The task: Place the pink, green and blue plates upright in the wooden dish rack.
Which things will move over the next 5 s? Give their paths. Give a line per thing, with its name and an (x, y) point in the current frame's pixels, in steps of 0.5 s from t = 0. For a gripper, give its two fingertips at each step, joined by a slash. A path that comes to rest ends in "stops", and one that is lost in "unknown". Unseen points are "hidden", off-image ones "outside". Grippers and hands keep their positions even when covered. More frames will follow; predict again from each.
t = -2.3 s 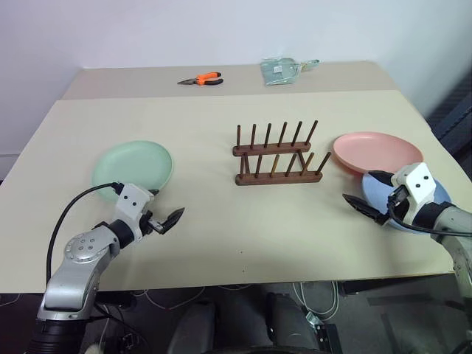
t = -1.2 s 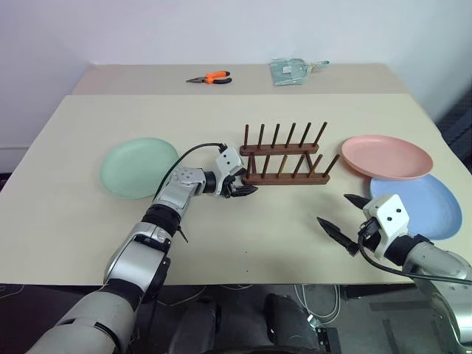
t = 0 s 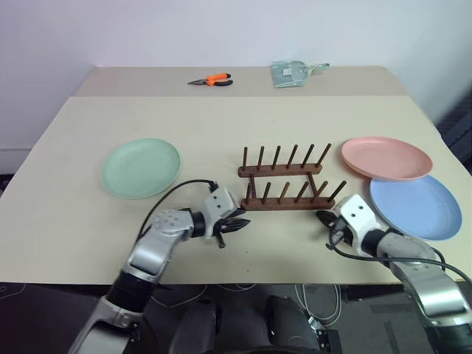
wooden dish rack: (288, 181) (285, 168) (284, 163) stops
pink plate: (385, 156) (385, 156) (385, 156) (374, 111) (360, 93) (344, 126) (333, 139) stops
green plate: (138, 169) (138, 169) (138, 169) (138, 169) (138, 169) (138, 169) (142, 166) (162, 152) (207, 117) (252, 85) (291, 72)
left gripper: (251, 221)/(246, 211) (254, 210)/(249, 202) (264, 208)/(258, 199) (265, 206)/(260, 197) (263, 205)/(258, 196) (223, 182)/(214, 176) (121, 146)/(109, 145) (134, 151)/(127, 146) (164, 128)/(159, 120) (177, 127)/(161, 119) (206, 154)/(185, 143)
right gripper: (316, 213)/(321, 210) (342, 190)/(358, 171) (379, 176)/(388, 164) (369, 133)/(375, 129) (351, 115)/(357, 113) (353, 106)/(376, 95) (316, 97)/(354, 52) (273, 156)/(294, 111) (249, 177)/(261, 135) (265, 126)/(281, 105) (284, 91)/(299, 87)

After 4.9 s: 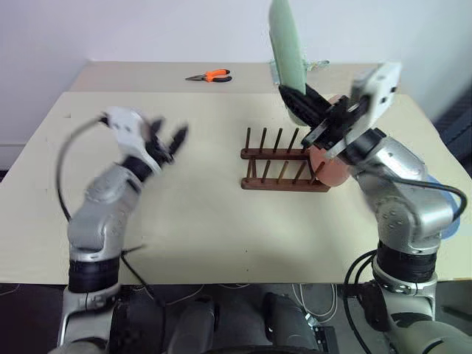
green plate: (288, 59) (299, 108) (299, 137) (298, 138) (298, 138) (298, 138) (294, 137) stops
blue plate: (414, 201) (414, 201) (414, 201) (403, 145) (391, 76) (378, 6) (282, 67) (263, 108) (268, 113) (263, 116) (258, 121)
left gripper: (187, 125)/(162, 118) (248, 211)/(234, 192) (254, 212)/(240, 192) (256, 212)/(243, 191) (257, 210)/(243, 190) (257, 209)/(244, 188) (246, 205)/(232, 186) (240, 203)/(226, 185) stops
right gripper: (279, 86)/(296, 81) (297, 97)/(312, 94) (306, 89)/(329, 83) (347, 45)/(370, 39) (360, 22)/(379, 20) (372, 0)/(387, 0) (279, 48)/(291, 47) (252, 85)/(260, 85) (252, 90)/(260, 90) (253, 86)/(261, 86) (251, 83)/(259, 82)

